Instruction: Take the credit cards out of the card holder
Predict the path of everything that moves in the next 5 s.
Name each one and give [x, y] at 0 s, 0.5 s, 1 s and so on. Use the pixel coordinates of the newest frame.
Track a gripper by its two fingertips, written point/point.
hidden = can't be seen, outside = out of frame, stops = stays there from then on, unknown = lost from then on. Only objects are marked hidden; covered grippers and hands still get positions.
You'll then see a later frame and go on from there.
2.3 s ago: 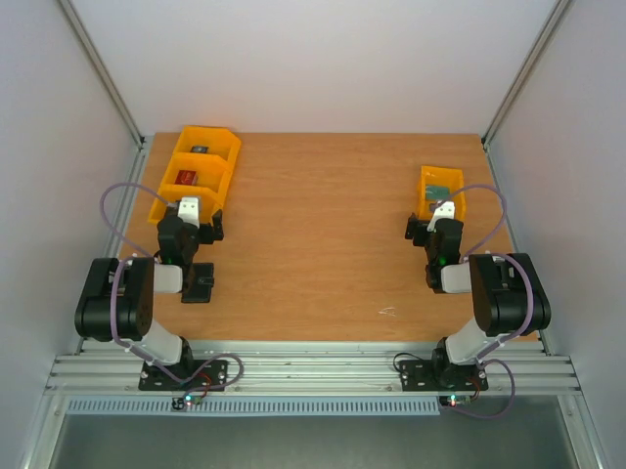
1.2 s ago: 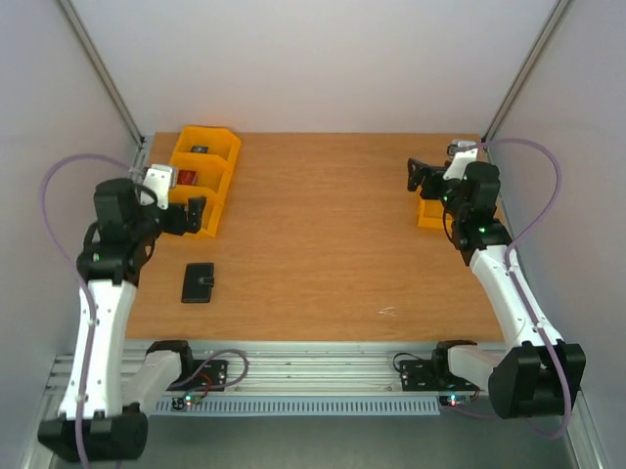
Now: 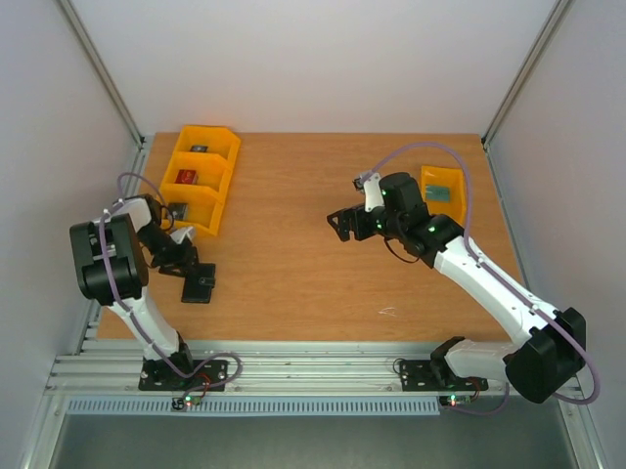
black card holder: [199, 282] [204, 277] [214, 257] [230, 213] [243, 197] [260, 207] [270, 208] [258, 182] [247, 172] [242, 172] [246, 175]
robot's left gripper: [187, 275]/[202, 272] [203, 272]/[204, 272] [204, 237]/[205, 237] [218, 182]/[219, 182] [222, 182]/[227, 184] [241, 206]/[244, 221] [258, 221]/[258, 231] [255, 198]/[256, 199] [239, 188]/[241, 189] [238, 191]/[240, 191] [238, 194]/[240, 194]
robot's right gripper: [330, 225]/[357, 202] [323, 224]/[350, 201] [292, 234]/[311, 206] [242, 203]/[256, 167] [240, 188]/[241, 185] [274, 206]/[273, 200] [274, 205]/[273, 198] [286, 175]/[296, 152] [262, 177]/[274, 158] [249, 174]/[253, 167] [268, 167]/[268, 167]

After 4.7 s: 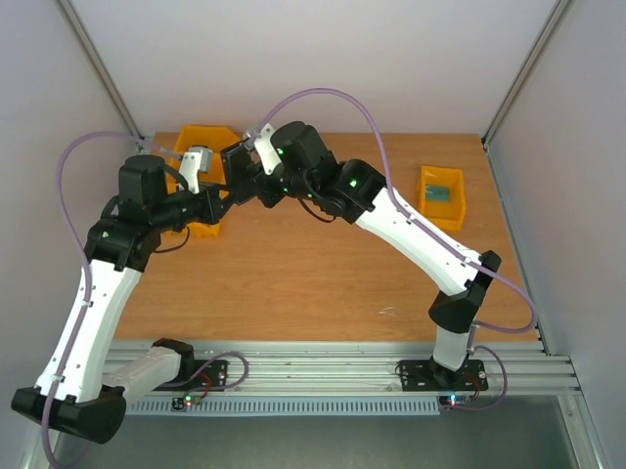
black card holder: [241, 172] [251, 177] [261, 183] [266, 187] [268, 189] [269, 189] [270, 189] [274, 190] [266, 193] [260, 192] [258, 193]
blue credit card: hidden hidden hidden hidden hidden hidden hidden [275, 191] [261, 197] [255, 198] [256, 198]
robot's left gripper: [237, 191]/[240, 191] [243, 202]/[245, 203] [252, 202]/[253, 203] [259, 206]/[259, 208] [259, 212]/[258, 214] [259, 214]/[259, 216] [259, 212]/[259, 215] [241, 194]/[259, 205] [241, 195]/[256, 203] [247, 201]/[253, 206] [254, 209]/[254, 209]
robot's right gripper: [252, 170]/[252, 170] [291, 172]/[291, 171] [277, 206]/[287, 184] [290, 202]/[297, 176] [294, 198]/[298, 174] [284, 211]/[287, 181] [280, 202]/[280, 200] [296, 178]/[298, 176] [291, 192]/[293, 190] [290, 194]/[292, 191] [292, 197]/[296, 188]

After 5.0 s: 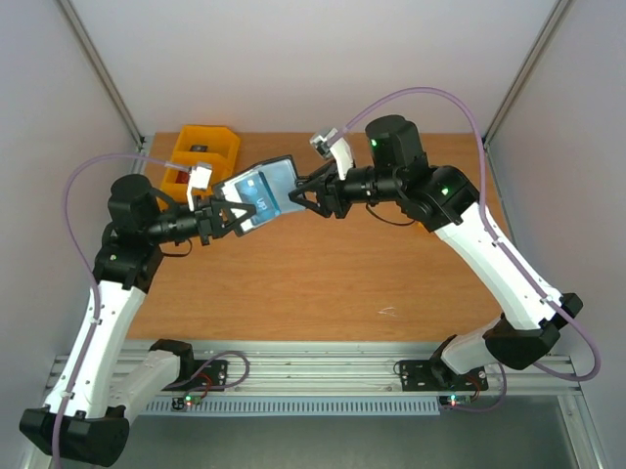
blue credit card: [256, 198] [253, 196] [254, 199] [257, 204] [257, 203] [259, 202] [262, 200] [261, 199] [263, 198] [272, 198] [296, 186]
robot's left gripper: [253, 208]/[254, 208] [230, 210]/[231, 210] [254, 207]/[254, 208] stops
robot's right gripper: [293, 198]/[299, 182] [282, 206]/[288, 187] [272, 207]/[273, 194] [274, 205]/[274, 199] [269, 206]/[269, 205] [274, 205]/[274, 205] [282, 201]/[282, 195] [279, 200]/[279, 196] [268, 204]/[268, 204] [278, 201]/[278, 201] [300, 190]/[300, 190]

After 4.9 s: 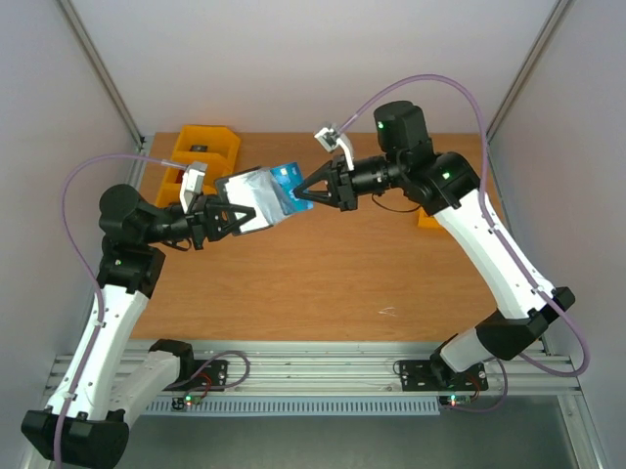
black card holder: [251, 199] [262, 214] [298, 225] [344, 204] [330, 213] [327, 215] stops
blue credit card: [291, 188] [328, 170] [344, 182] [370, 174] [366, 175] [357, 178] [342, 189] [340, 192] [328, 169] [318, 161] [322, 152]
robot's left gripper: [254, 210]/[254, 211] [260, 223]/[260, 223] [297, 230]/[298, 230] [344, 205]/[344, 205] [317, 217]/[324, 212] [281, 209]/[300, 204] [241, 192]/[265, 203] [180, 200]/[211, 189] [184, 167]/[214, 157] [210, 144]/[236, 146] [255, 126]/[270, 150]
robot's right gripper: [296, 192]/[296, 192] [332, 175]/[332, 175] [349, 186]/[349, 186] [373, 177]/[373, 177] [369, 178]/[369, 178] [364, 180]/[364, 180] [345, 192]/[345, 192] [346, 197]/[346, 197] [329, 172]/[329, 172] [321, 164]/[321, 164] [328, 151]/[328, 151]

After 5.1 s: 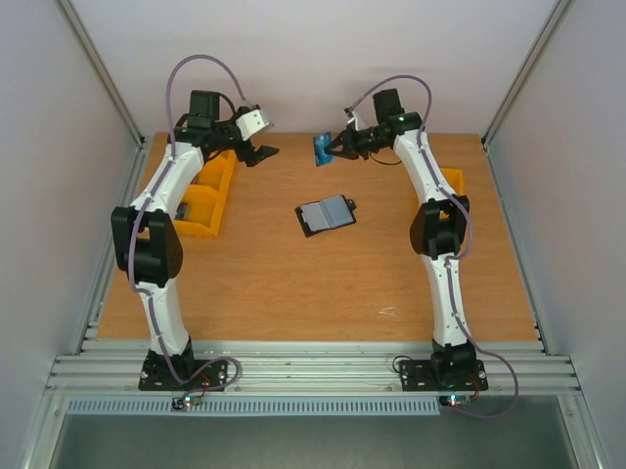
blue credit card: [324, 149] [304, 172] [292, 186] [293, 183] [293, 184] [288, 186] [278, 177] [288, 166] [292, 176] [281, 196] [281, 194]
robot's left gripper: [264, 122]/[276, 151] [279, 149]/[281, 173] [278, 185]/[277, 189] [281, 185]/[281, 185] [282, 190]/[282, 190] [275, 198]/[275, 199] [265, 183]/[265, 183] [260, 182]/[267, 201] [242, 187]/[260, 212] [260, 206]/[265, 211] [261, 203]/[264, 210]
robot's right gripper: [325, 152]/[325, 152] [299, 173]/[299, 173] [297, 184]/[297, 184] [298, 185]/[298, 185] [301, 185]/[300, 179] [310, 178]/[314, 136] [292, 190]/[299, 164] [293, 170]/[293, 170] [312, 184]/[312, 184] [295, 198]/[295, 198] [296, 196]/[296, 196]

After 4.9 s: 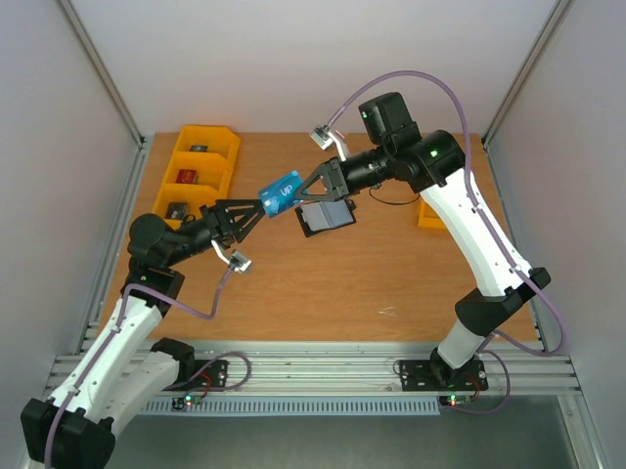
blue credit card: [282, 193] [275, 197] [269, 188] [217, 147] hidden hidden hidden hidden [201, 146] [201, 146] hidden
robot's left gripper: [261, 204]/[264, 210] [263, 199]/[264, 203] [256, 189]/[256, 189] [206, 144]/[206, 144] [192, 125]/[192, 125] [191, 143]/[191, 143] [188, 138]/[189, 138] [189, 128]/[192, 140] [178, 118]/[185, 138] [173, 105]/[196, 128] [224, 209]/[249, 205]
robot's right gripper: [296, 196]/[296, 196] [288, 200]/[288, 200] [292, 196]/[302, 186] [341, 169]/[367, 159] [348, 162]/[373, 156] [342, 155]/[366, 154] [340, 150]/[365, 148] [340, 150]/[364, 149] [340, 151]/[364, 150] [328, 195]/[357, 183] [325, 227]/[345, 216]

